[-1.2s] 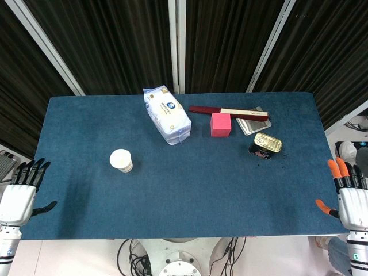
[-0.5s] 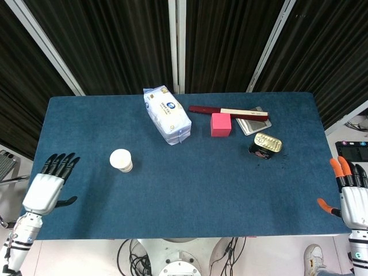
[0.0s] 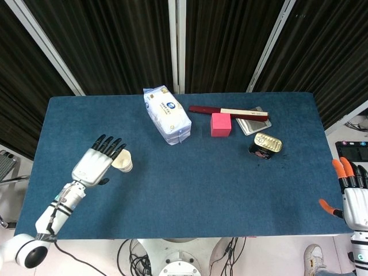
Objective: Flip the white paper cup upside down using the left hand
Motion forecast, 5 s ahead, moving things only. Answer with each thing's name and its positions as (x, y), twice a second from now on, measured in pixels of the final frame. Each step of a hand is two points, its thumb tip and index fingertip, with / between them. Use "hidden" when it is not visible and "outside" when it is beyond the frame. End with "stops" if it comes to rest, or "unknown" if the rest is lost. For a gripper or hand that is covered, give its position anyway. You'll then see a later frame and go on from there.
white paper cup: (121, 160) (121, 160) (121, 160) (126, 162) (136, 165) (137, 173) (136, 172) (138, 169) (139, 164) (140, 159) (144, 161)
left robot hand: (108, 179)/(125, 144) (123, 177)/(144, 144) (124, 172)/(138, 150) (126, 171)/(137, 151) (134, 175)/(137, 154) (134, 183)/(137, 159) (132, 184)/(137, 155) (132, 182)/(148, 155) (138, 175)/(154, 157) (145, 168)/(158, 159) (146, 168)/(156, 153)
right robot hand: (320, 200)/(334, 160) (320, 201)/(334, 161) (323, 200)/(338, 160) (324, 200)/(339, 161) (322, 200)/(336, 161) (321, 201)/(336, 161) (322, 201)/(336, 161) (322, 200)/(336, 161) (323, 200)/(337, 161) (324, 200)/(339, 161) (326, 200)/(342, 161)

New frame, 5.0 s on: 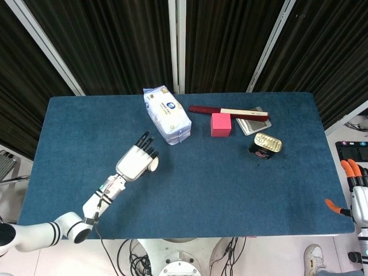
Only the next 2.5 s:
white paper cup: (145, 161) (133, 165) (125, 166) stops
left robot hand: (147, 168)/(158, 154) (136, 171)/(135, 151) (125, 173)/(124, 152) (123, 176)/(123, 151) (101, 183)/(100, 153) (62, 193)/(59, 162)

